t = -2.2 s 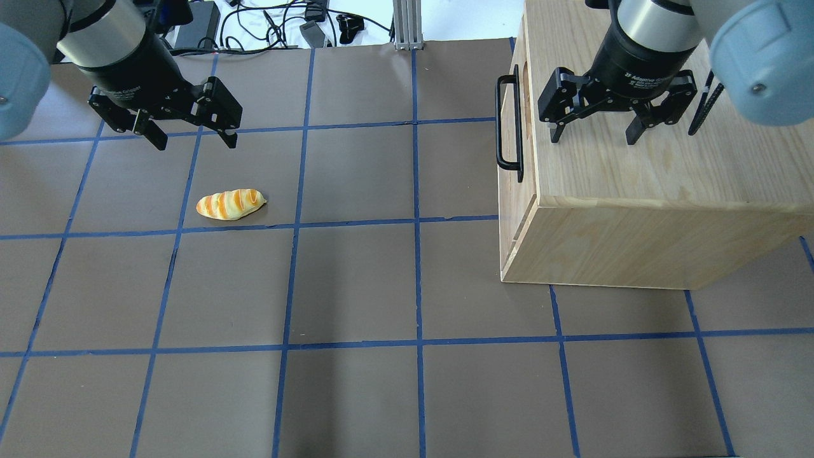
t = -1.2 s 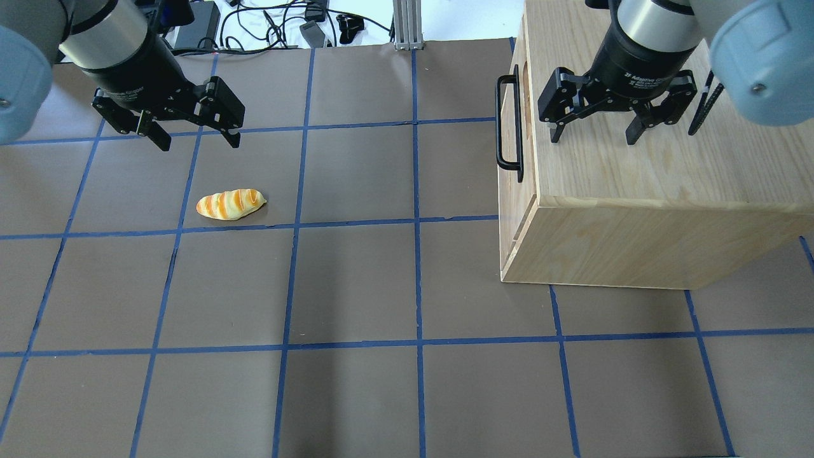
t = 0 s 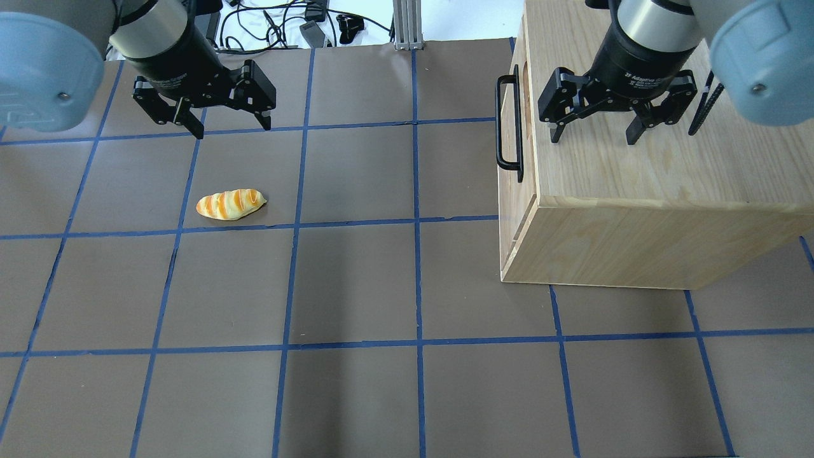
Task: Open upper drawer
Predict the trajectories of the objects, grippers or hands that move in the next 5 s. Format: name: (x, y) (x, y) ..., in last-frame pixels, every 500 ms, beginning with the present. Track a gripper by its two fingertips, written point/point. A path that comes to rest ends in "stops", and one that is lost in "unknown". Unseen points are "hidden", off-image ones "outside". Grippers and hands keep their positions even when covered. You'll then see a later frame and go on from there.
robot's left gripper: (205, 134)/(267, 125) (274, 118)/(334, 107) (344, 119)/(402, 104) (397, 119)/(454, 101) (427, 124)/(483, 105) (444, 132)/(499, 113) (451, 137)/(507, 119) (452, 141)/(507, 123) (452, 145)/(506, 128) (451, 147)/(505, 130) (445, 146)/(499, 132)

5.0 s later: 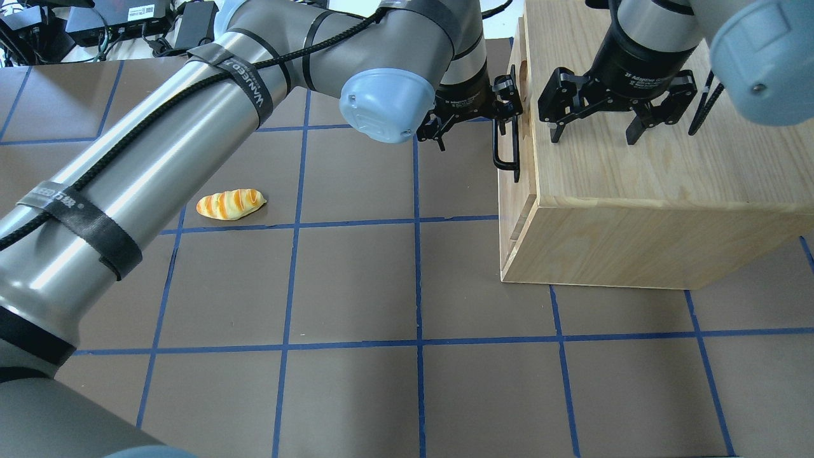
wooden upper drawer with black handle: (584, 126) (580, 126) (578, 126) (575, 126) (570, 126) (560, 126) (542, 127) (523, 127) (500, 127) stops
robot's left gripper: (445, 146)/(499, 132) (440, 145)/(494, 132) (437, 144)/(491, 131) (434, 148)/(488, 134) (430, 149)/(485, 136) (420, 145)/(475, 132) (397, 139)/(451, 126) (385, 140)/(438, 126) (364, 136)/(417, 120) (345, 129)/(398, 112) (340, 127)/(393, 109)

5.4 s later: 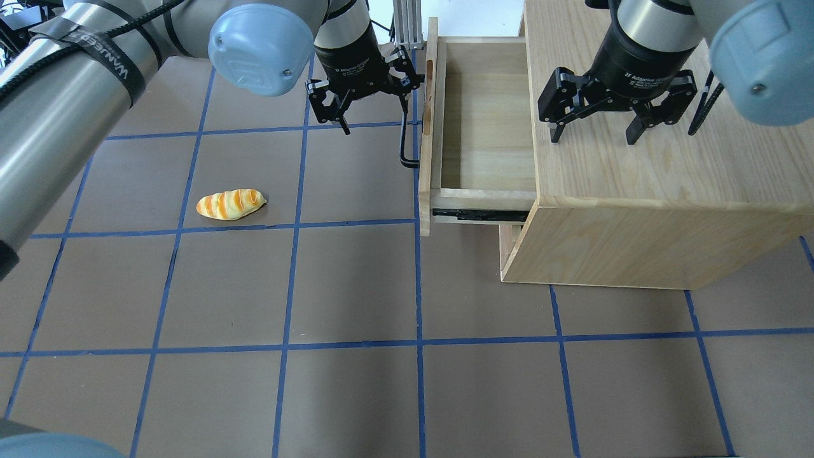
wooden upper drawer with black handle: (492, 127) (492, 127) (492, 127) (490, 127) (490, 127) (489, 127) (486, 127) (481, 127) (475, 127) stops
robot's left gripper: (349, 130)/(402, 111) (353, 130)/(405, 111) (354, 131)/(406, 112) (355, 131)/(407, 112) (358, 130)/(410, 110) (358, 132)/(410, 113) (356, 131)/(407, 113) (347, 130)/(399, 112) (340, 130)/(392, 112) (337, 129)/(389, 111) (325, 119)/(379, 102)

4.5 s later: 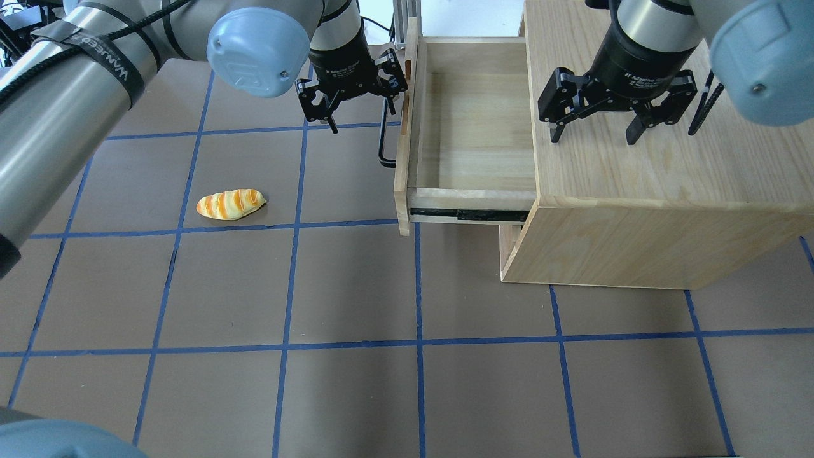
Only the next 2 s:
robot's left gripper: (338, 129)/(390, 112) (328, 121)/(382, 103) (255, 89)/(315, 77) (161, 100)/(223, 94) (143, 124)/(206, 119)

